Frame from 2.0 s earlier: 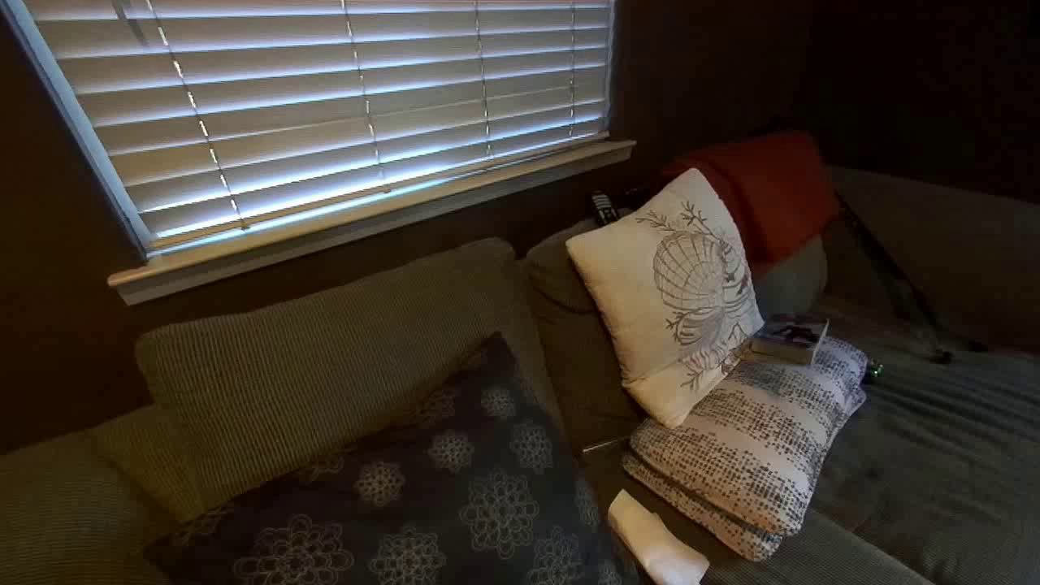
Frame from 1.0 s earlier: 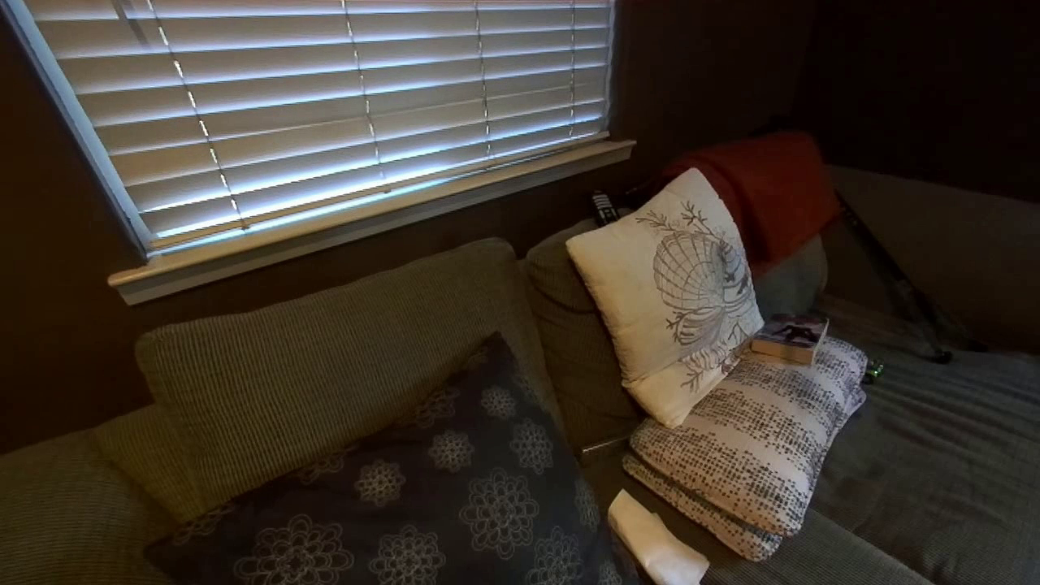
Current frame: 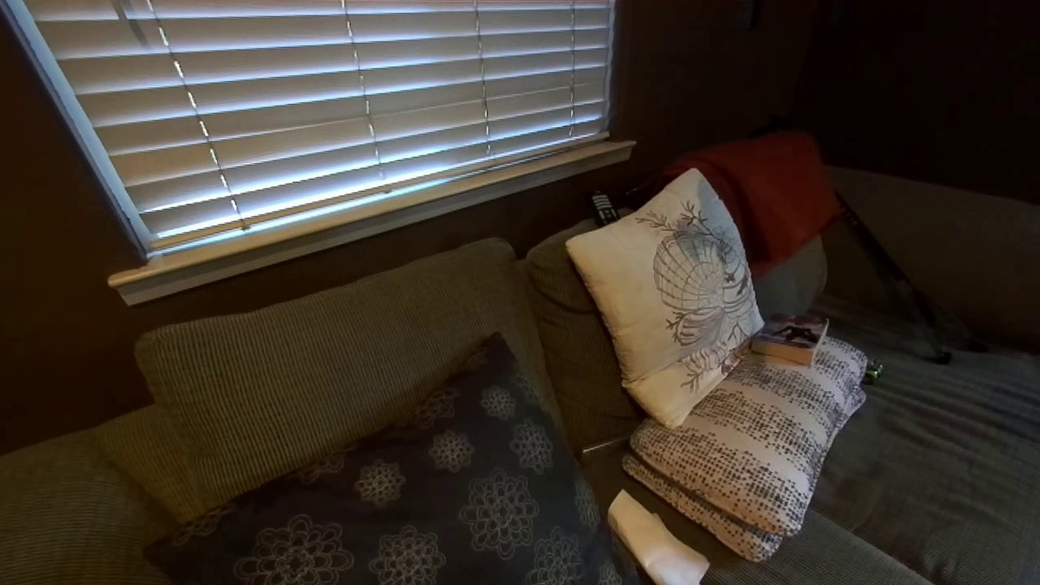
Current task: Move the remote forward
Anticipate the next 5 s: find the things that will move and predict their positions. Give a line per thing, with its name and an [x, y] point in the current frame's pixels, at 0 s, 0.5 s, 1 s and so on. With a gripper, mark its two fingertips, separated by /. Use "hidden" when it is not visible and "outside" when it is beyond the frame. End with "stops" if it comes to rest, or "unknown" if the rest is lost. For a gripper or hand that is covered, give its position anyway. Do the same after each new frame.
gripper: [835, 22]/[753, 28] [815, 26]/[734, 30] [732, 57]/[670, 63] [720, 77]/[674, 89] [720, 77]/[675, 90] [719, 82]/[675, 94] [698, 109]/[656, 122] [686, 126]/[645, 137] [672, 145]/[634, 156] [658, 164]/[624, 175] [657, 170]/[622, 181]

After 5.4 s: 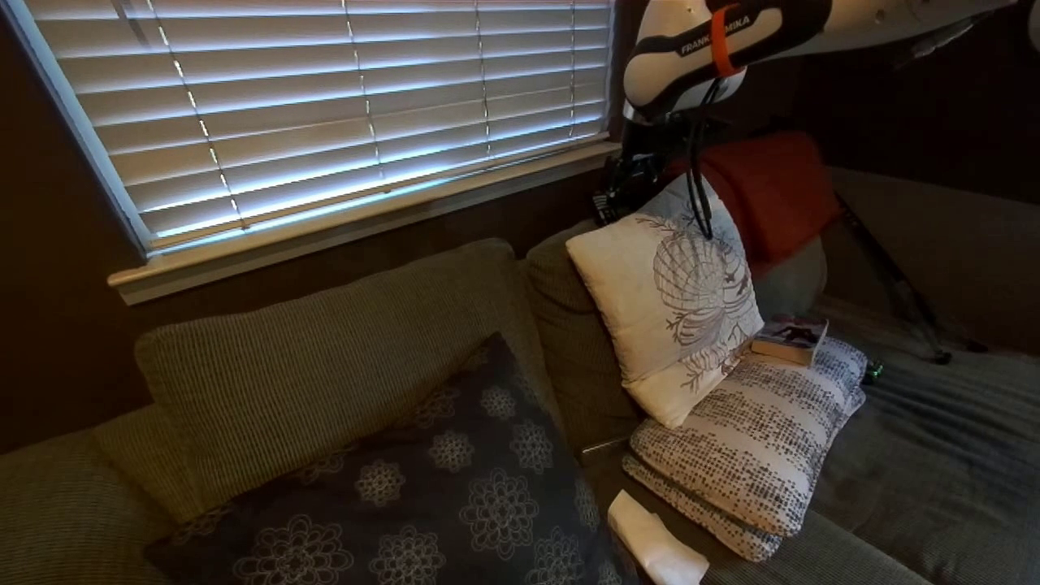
black remote control: [614, 231] [614, 231] [614, 231] [614, 231] [614, 231] [614, 231] [609, 227] [604, 224] [599, 211] [593, 193] [595, 180]
gripper: [645, 193]/[613, 205] [624, 201]/[596, 213] [620, 202]/[594, 215] [617, 207]/[590, 219] [611, 212]/[592, 220] [609, 213]/[591, 220] [604, 207]/[586, 213] [596, 197]/[578, 202] [590, 180]/[572, 185] [587, 160]/[568, 164] [586, 142]/[567, 145]

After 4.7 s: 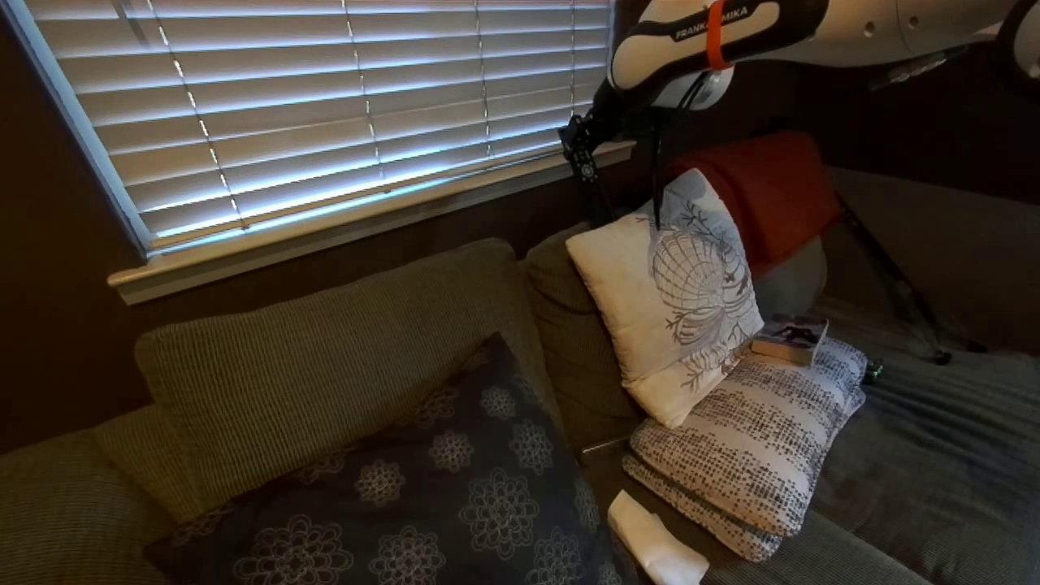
black remote control: [591, 187] [596, 176] [601, 165] [607, 157] [618, 165] [637, 182] [673, 204] [714, 245] [742, 277] [734, 288] [727, 302]
gripper: [587, 153]/[568, 157] [587, 139]/[567, 142] [592, 126]/[572, 128] [604, 123]/[584, 122] [616, 133]/[595, 130] [636, 149]/[613, 144] [675, 168]/[650, 161] [734, 218]/[704, 211] [761, 250]/[726, 238] [759, 263]/[724, 251] [753, 284]/[719, 274]

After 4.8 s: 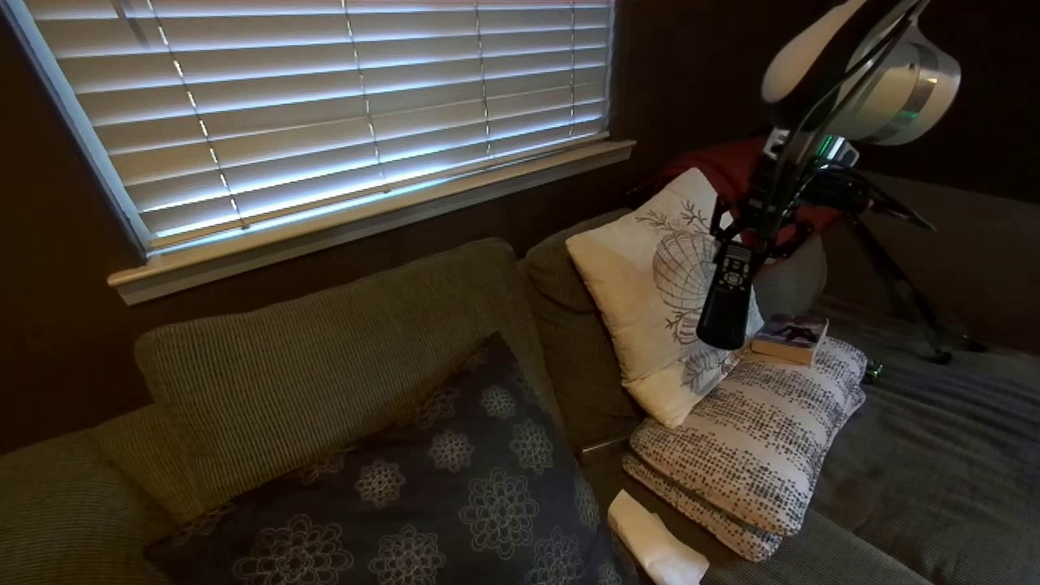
black remote control: [728, 296] [726, 313] [721, 324] [716, 336] [711, 348] [709, 361] [707, 373] [705, 384] stops
gripper: [752, 273]/[718, 263] [756, 293]/[723, 283] [756, 311]/[723, 299] [752, 324]/[721, 313] [747, 332]/[716, 321] [746, 335]/[716, 324] [743, 329]/[709, 319] [747, 322]/[698, 309] [756, 312]/[707, 299] [772, 282]/[721, 270] [790, 252]/[733, 242]

